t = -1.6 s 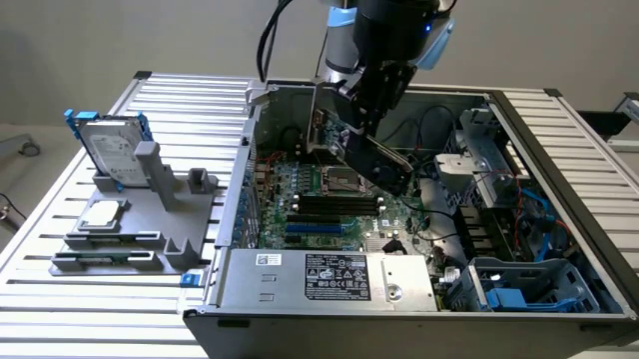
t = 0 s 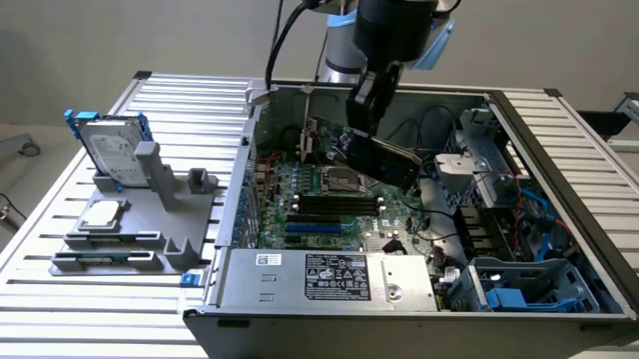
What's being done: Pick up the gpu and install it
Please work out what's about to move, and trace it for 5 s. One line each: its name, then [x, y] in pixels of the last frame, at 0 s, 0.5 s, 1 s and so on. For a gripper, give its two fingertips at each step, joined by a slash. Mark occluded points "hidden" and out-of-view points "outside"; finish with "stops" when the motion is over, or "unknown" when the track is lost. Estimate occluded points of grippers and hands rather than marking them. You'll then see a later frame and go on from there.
graphics card with black cooler: [359, 151] [358, 150] [356, 150] [356, 152] [355, 155] [355, 158] [354, 161] [353, 164] [345, 169] [337, 175] [333, 182]
gripper: [364, 139]/[359, 146] [362, 136]/[359, 143] [360, 137]/[357, 145] [358, 142]/[356, 150] [357, 145]/[355, 153] [356, 148]/[355, 157] [355, 151]/[356, 159] [353, 153]/[354, 162] [346, 157]/[348, 166] [335, 164]/[337, 173] [328, 175]/[330, 184]

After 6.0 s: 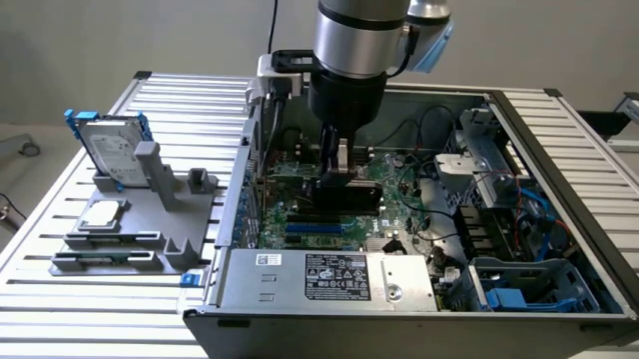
graphics card with black cooler: [324, 195] [322, 198] [321, 199] [321, 199] [319, 201] [316, 202] [315, 203] [313, 203] stops
gripper: [325, 181]/[326, 190] [322, 185]/[323, 194] [321, 187]/[322, 197] [321, 188]/[321, 198] [320, 190]/[320, 199] [318, 191]/[319, 201] [317, 192]/[318, 201] stops

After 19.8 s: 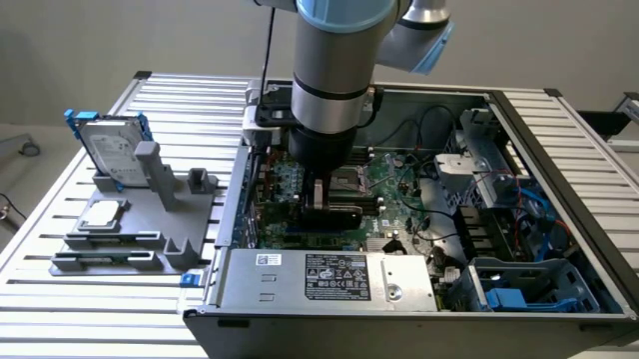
gripper: [309, 206]/[310, 216] [309, 202]/[310, 219] [309, 198]/[310, 216] [309, 190]/[310, 207] [309, 182]/[310, 198] [309, 188]/[309, 191] stops

